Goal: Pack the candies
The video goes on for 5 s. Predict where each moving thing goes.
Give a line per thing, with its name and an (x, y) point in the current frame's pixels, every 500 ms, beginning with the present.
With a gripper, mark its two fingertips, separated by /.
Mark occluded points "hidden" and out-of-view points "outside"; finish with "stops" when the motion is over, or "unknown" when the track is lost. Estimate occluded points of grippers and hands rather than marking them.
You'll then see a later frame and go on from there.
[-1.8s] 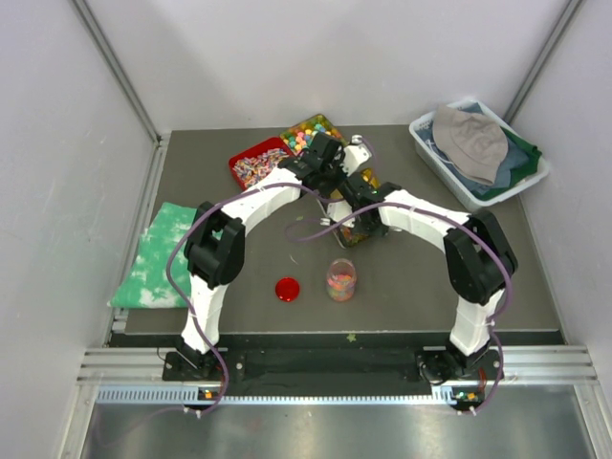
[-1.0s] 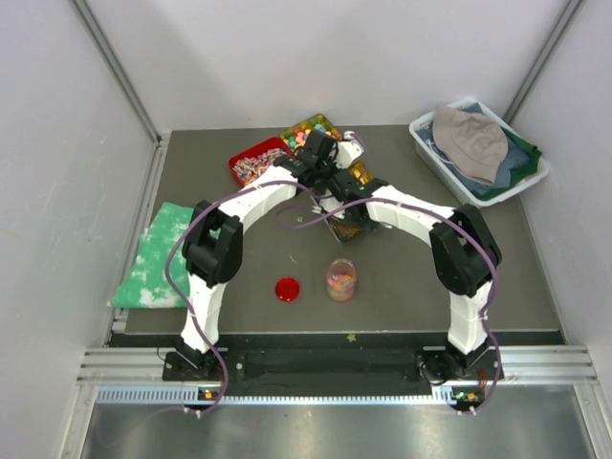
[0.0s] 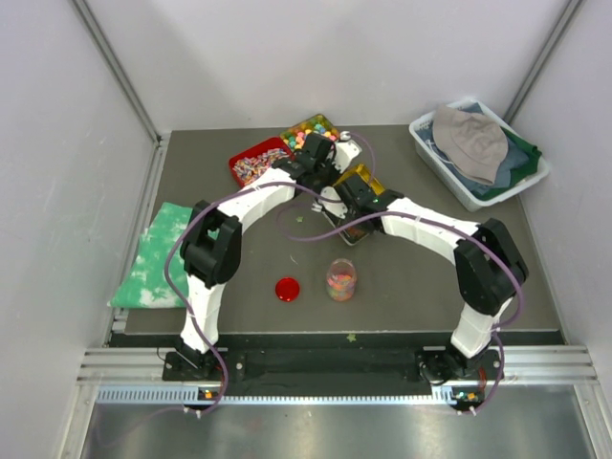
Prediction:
metal scoop: (348, 223) (347, 223) (344, 218) (344, 217) (352, 227) (357, 248) (355, 263) (348, 267) (346, 268) stops
robot's left gripper: (328, 186)/(328, 186) (327, 189)/(327, 189) (324, 183)/(326, 184) (319, 178)/(328, 186) (289, 161)/(312, 175) (275, 169)/(299, 184) (256, 178)/(281, 191) (249, 177)/(274, 189) (249, 178)/(275, 190) stops
robot's right gripper: (370, 220)/(371, 219) (372, 222)/(372, 220) (374, 218)/(374, 217) (386, 210)/(386, 209) (403, 234)/(403, 233) (410, 246)/(410, 244) (402, 247)/(402, 246) (398, 251)/(398, 250) stops

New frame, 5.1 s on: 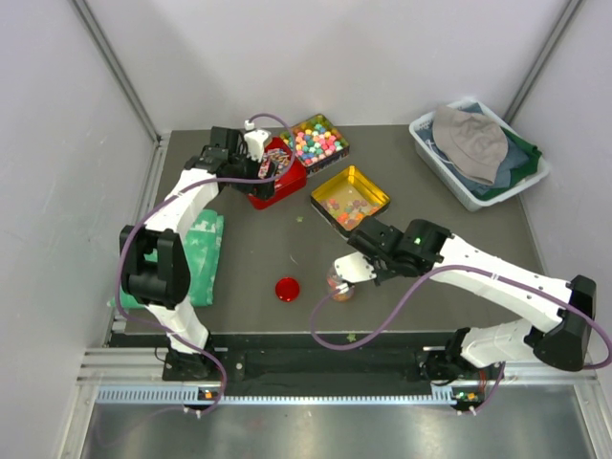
metal scoop: (343, 270) (342, 271) (341, 273) (341, 273) (342, 263) (345, 202) (342, 194) (338, 189) (338, 187) (340, 185) (346, 184)
robot's left gripper: (248, 183)/(273, 194) (248, 182)/(273, 193) (248, 184)/(273, 195) (248, 185)/(273, 195) (253, 186)/(277, 197) (301, 162)/(316, 171) (333, 174)/(343, 179) (336, 174)/(342, 178) (340, 178)/(340, 178) stops
robot's right gripper: (399, 252)/(398, 251) (398, 246)/(398, 244) (396, 243)/(395, 242) (395, 243)/(394, 242) (390, 230)/(390, 228) (388, 201)/(389, 199) (374, 202)/(374, 201) (374, 194)/(374, 193) (374, 190)/(375, 189) (372, 194)/(379, 181) (375, 192)/(380, 183)

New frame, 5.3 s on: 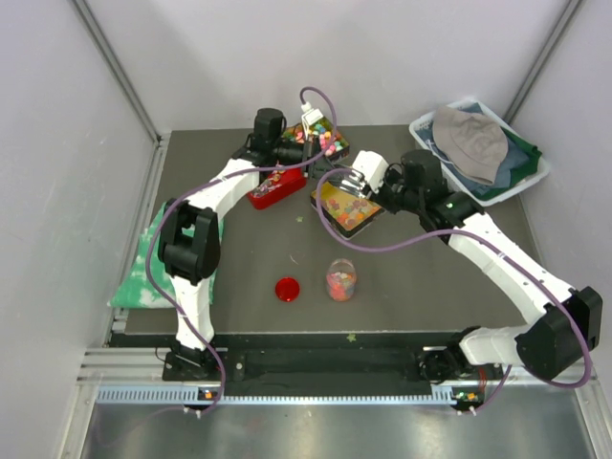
gold candy tin: (349, 201) (349, 201) (349, 201) (349, 201) (350, 201) (353, 202) (356, 201) (361, 187) (365, 185) (364, 189) (360, 192)
metal scoop: (349, 183) (350, 182) (354, 183) (373, 191) hidden hidden hidden hidden hidden hidden hidden
robot's left gripper: (343, 178)/(343, 178) (343, 177)/(343, 177) (328, 166)/(335, 169) (309, 185)/(328, 191) (317, 182)/(332, 191) (322, 191)/(325, 193) (329, 189)/(329, 189) (334, 172)/(334, 172) (346, 163)/(346, 163) (340, 172)/(340, 172) (339, 173)/(339, 173)
robot's right gripper: (374, 193)/(378, 186) (374, 191)/(374, 190) (381, 191)/(382, 191) (412, 193)/(413, 192) (422, 186)/(422, 184) (427, 188)/(427, 187) (428, 191)/(428, 190) (424, 196)/(423, 195) (419, 186)/(419, 185) (424, 185)/(423, 184) (416, 190)/(416, 189)

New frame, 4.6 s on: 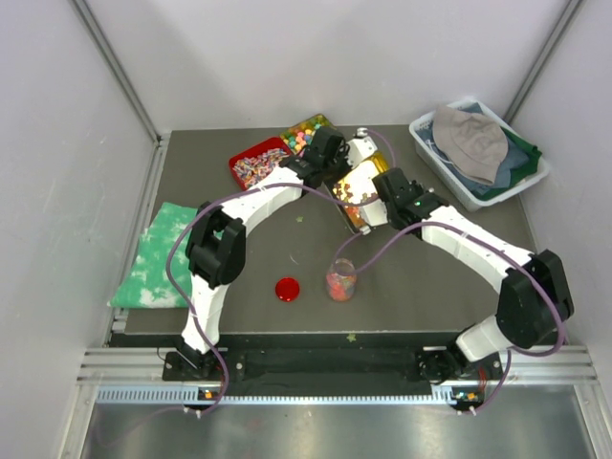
gold candy tin: (362, 190) (359, 193) (356, 196) (355, 198) (354, 199) (353, 200) (353, 199) (353, 198) (353, 198) (355, 199) (362, 202)
robot's left gripper: (340, 172)/(340, 172) (339, 174)/(339, 174) (337, 176)/(337, 176) (337, 178)/(337, 178) (336, 180)/(336, 180) (335, 180)/(335, 180) (334, 178)/(334, 178) (332, 178)/(332, 178) (332, 178)/(332, 178) (331, 181)/(331, 181) (336, 186)/(336, 186)
robot's right gripper: (424, 189)/(423, 188) (412, 191)/(412, 190) (410, 195)/(409, 194) (409, 204)/(409, 203) (403, 210)/(403, 209) (402, 212)/(402, 211) (395, 212)/(394, 211) (386, 217)/(386, 216) (376, 224)/(376, 223) (375, 230)/(376, 229) (383, 236)/(383, 235)

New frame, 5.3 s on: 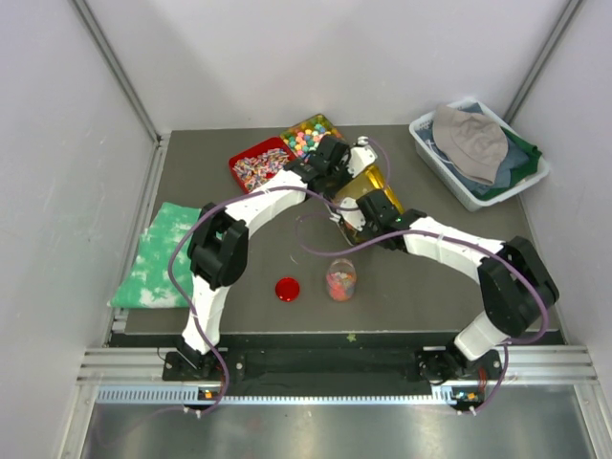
metal scoop: (354, 226) (354, 223) (354, 220) (355, 218) (356, 219) (363, 226) (370, 237) (376, 251) (369, 258) (362, 265) (357, 266)
robot's left gripper: (337, 185)/(337, 185) (337, 182)/(337, 182) (335, 185)/(335, 185) (335, 186)/(335, 186) (337, 178)/(340, 181) (335, 172)/(346, 183) (304, 167)/(326, 183) (292, 191)/(312, 208) (291, 202)/(309, 220) stops
robot's right gripper: (384, 233)/(384, 232) (388, 225)/(389, 224) (388, 224)/(388, 223) (382, 226)/(383, 225) (389, 233)/(389, 233) (394, 238)/(395, 237) (409, 253)/(410, 252) (416, 253)/(416, 252) (409, 255)/(409, 254) stops

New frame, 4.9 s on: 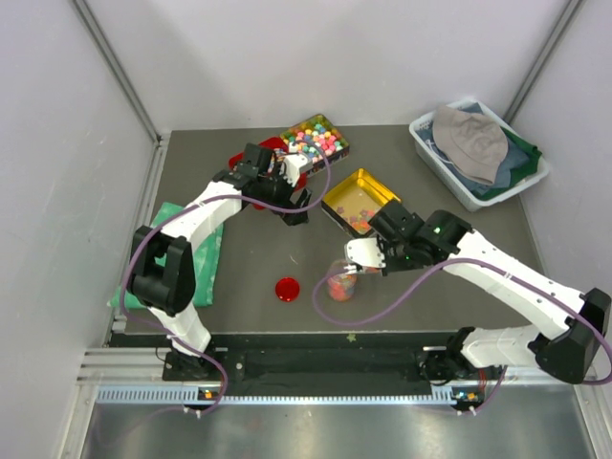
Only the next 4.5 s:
metal scoop: (359, 266) (351, 267) (348, 268) (345, 268) (345, 269) (344, 269) (346, 258) (362, 217) (355, 210) (357, 210)
robot's left gripper: (289, 202)/(307, 220) (288, 205)/(307, 222) (288, 206)/(306, 223) (288, 206)/(306, 223) (288, 206)/(306, 223) (288, 206)/(306, 223) (291, 204)/(309, 221) (322, 180)/(333, 195) (340, 192)/(349, 205) (340, 194)/(351, 207)
robot's right gripper: (406, 255)/(406, 254) (405, 254)/(404, 253) (401, 252)/(401, 251) (399, 249)/(399, 248) (400, 244)/(399, 243) (398, 242)/(398, 241) (396, 226)/(396, 224) (406, 217)/(406, 216) (390, 214)/(390, 213) (386, 215)/(387, 214)

